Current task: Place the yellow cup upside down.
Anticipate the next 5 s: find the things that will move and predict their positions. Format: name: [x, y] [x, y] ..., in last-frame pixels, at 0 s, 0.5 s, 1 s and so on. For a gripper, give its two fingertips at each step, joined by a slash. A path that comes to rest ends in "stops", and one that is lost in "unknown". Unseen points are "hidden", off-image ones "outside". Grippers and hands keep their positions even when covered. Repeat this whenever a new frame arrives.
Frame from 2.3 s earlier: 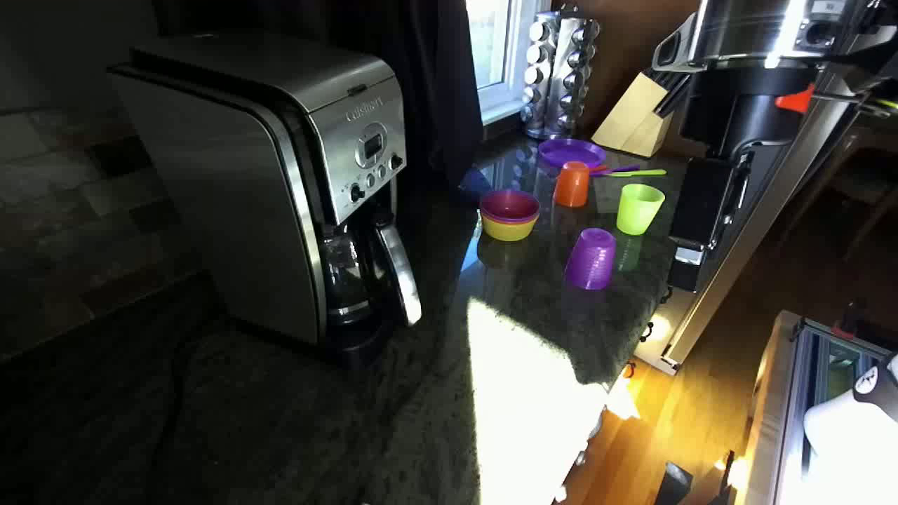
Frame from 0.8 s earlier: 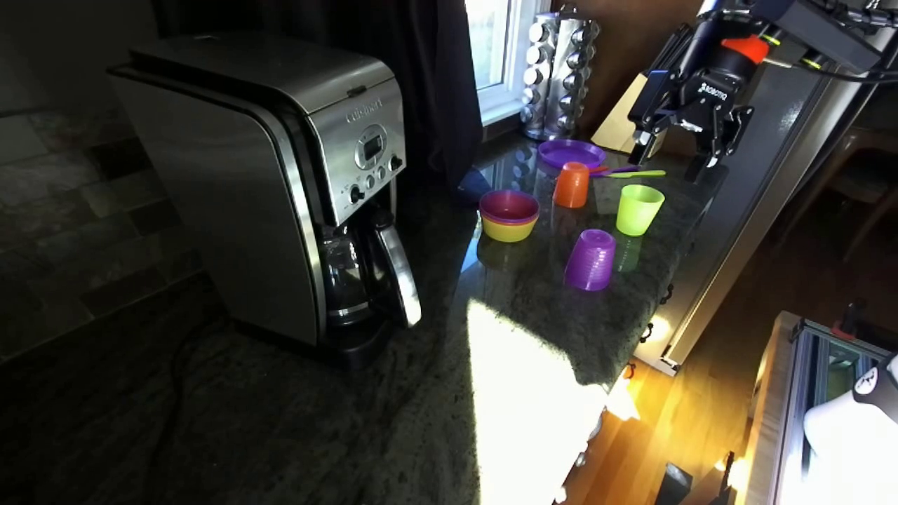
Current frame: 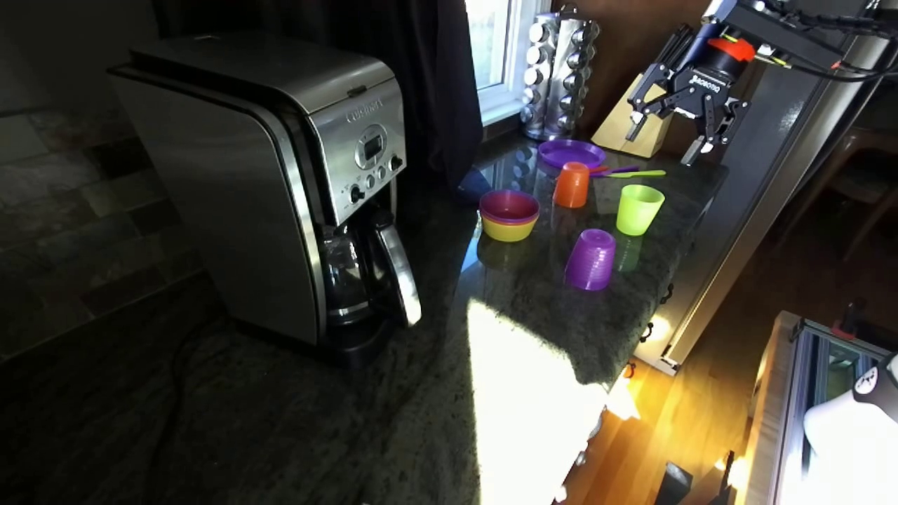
gripper: [683, 165]/[632, 144] [689, 155]/[642, 134] [685, 168]/[639, 155] [686, 183]/[641, 172] [673, 192]/[629, 180] [661, 208]/[618, 197] [664, 210]/[620, 199] [663, 212]/[619, 203] [660, 217]/[615, 209] [655, 219]/[610, 211] [649, 221]/[606, 215]

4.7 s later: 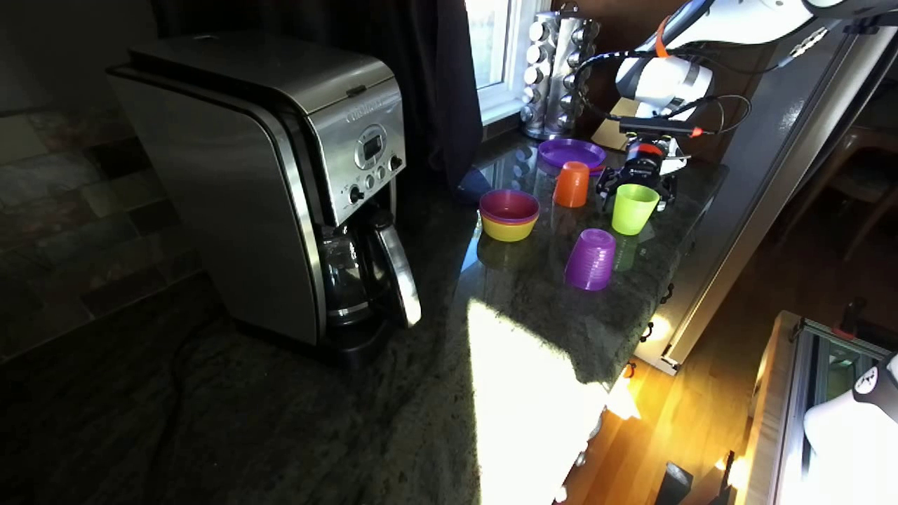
yellow-green plastic cup: [634, 209] [626, 206] [617, 192] [612, 181] [609, 171] [613, 165] [616, 153] [615, 148] [615, 144] [611, 138] [602, 137]
gripper: [653, 219]/[608, 212] [643, 222]/[608, 216] [635, 211]/[601, 205] [621, 197]/[589, 188] [619, 190]/[588, 179] [623, 181]/[593, 169] [626, 164]/[596, 151] [625, 150]/[595, 139] [624, 149]/[594, 138] [621, 134]/[591, 124] [613, 134]/[582, 126]

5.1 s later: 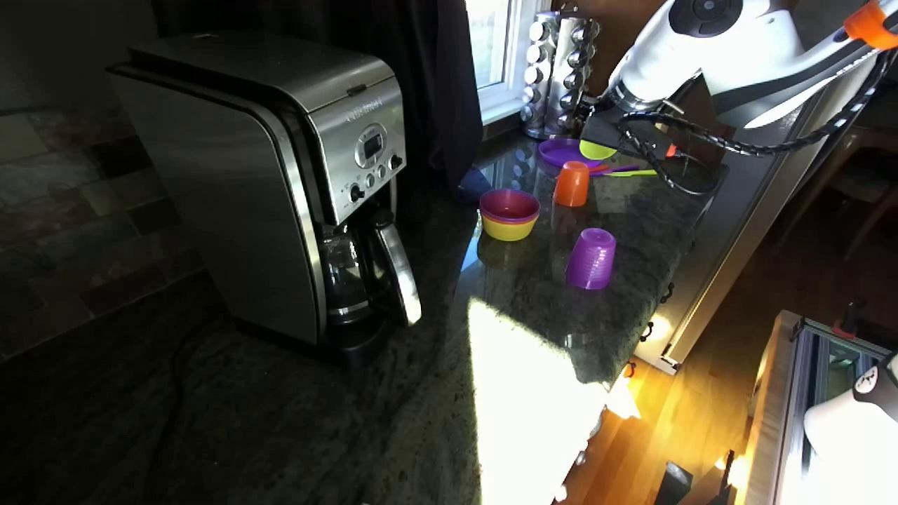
yellow-green plastic cup: [600, 137] [593, 145] [589, 151] [586, 158] [581, 164] hidden hidden hidden hidden hidden hidden
purple plastic cup: [591, 260] [591, 260] [591, 260] [591, 260] [591, 260] [587, 260] [584, 260] [580, 260] [575, 260] stops
gripper: [612, 135]/[581, 127] [603, 144]/[572, 136] [603, 149]/[572, 143] [610, 144]/[577, 141] [604, 148]/[571, 144] [600, 149]/[567, 144] [597, 151]/[565, 145] [598, 141]/[564, 136] [599, 145]/[565, 141] [592, 151]/[559, 147] [591, 148]/[558, 143]

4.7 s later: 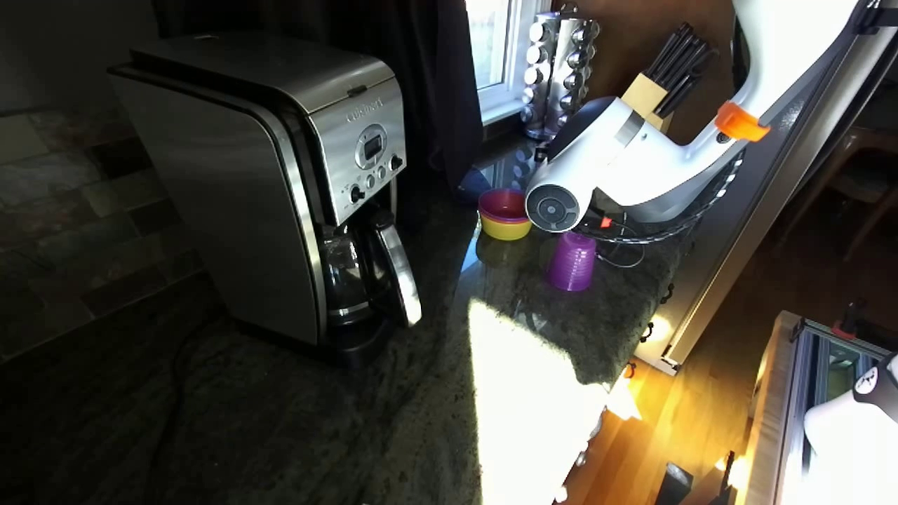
gripper: [592, 149]/[559, 145] [590, 148]/[557, 143] [593, 156]/[561, 151] [606, 164]/[573, 159] [621, 165]/[588, 160] [627, 166]/[593, 161] [619, 163]/[586, 159] [611, 161]/[578, 158] [610, 163]/[569, 160] [608, 152]/[565, 149] [614, 134]/[568, 132]

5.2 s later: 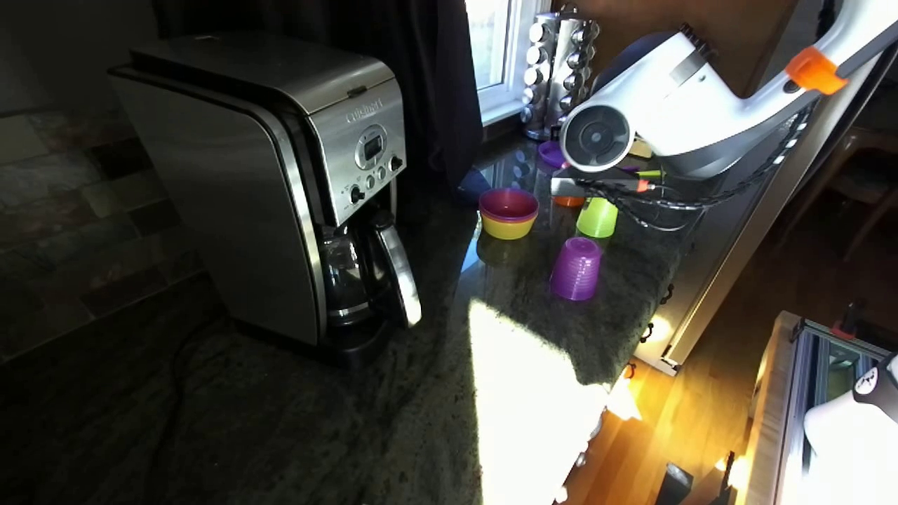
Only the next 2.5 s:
gripper: [613, 130]/[567, 131] [629, 115]/[583, 120] [646, 127]/[604, 142] [645, 126]/[609, 144] [642, 127]/[612, 142] [645, 123]/[615, 139]

